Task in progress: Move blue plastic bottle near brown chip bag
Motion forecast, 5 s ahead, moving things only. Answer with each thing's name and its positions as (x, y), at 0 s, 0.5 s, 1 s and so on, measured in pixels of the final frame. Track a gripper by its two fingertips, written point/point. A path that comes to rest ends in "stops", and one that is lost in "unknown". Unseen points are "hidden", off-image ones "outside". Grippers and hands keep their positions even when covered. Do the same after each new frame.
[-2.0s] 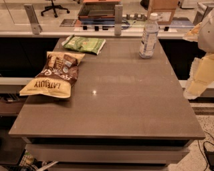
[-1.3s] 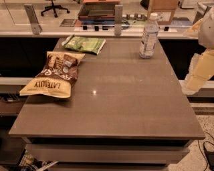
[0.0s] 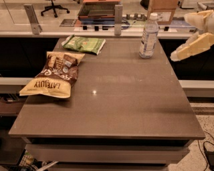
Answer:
robot gripper with yellow fingers: (174, 57)/(186, 17) (169, 53)/(184, 17) (166, 50)/(183, 16) (159, 44)/(180, 21) (154, 39)/(179, 27) (152, 33)/(177, 21) (147, 28)/(168, 15) (143, 31)/(158, 18) (142, 31)/(154, 21) (141, 32)/(150, 24) (141, 32)/(148, 25)

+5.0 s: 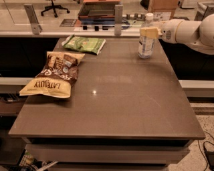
clear plastic bottle with blue label: (147, 37) (146, 37) (148, 34) (146, 33) (138, 35) (126, 37) (108, 39) (93, 46) (83, 54) (82, 59) (83, 58)
robot gripper with yellow fingers: (141, 32)/(148, 25) (140, 31)/(148, 25) (142, 28)/(150, 21) (141, 27)/(149, 20) (134, 29)/(142, 21) (120, 31)/(128, 23) (99, 34)/(108, 25) (83, 40)/(94, 32) (72, 48)/(84, 40) (71, 52)/(84, 44) (72, 52)/(85, 44)

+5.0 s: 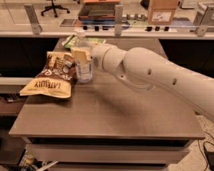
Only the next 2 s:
robot gripper with yellow fingers: (72, 52)/(85, 44) (72, 52)/(85, 44) (72, 52)/(85, 44) (68, 54)/(88, 43) (64, 56)/(91, 42)

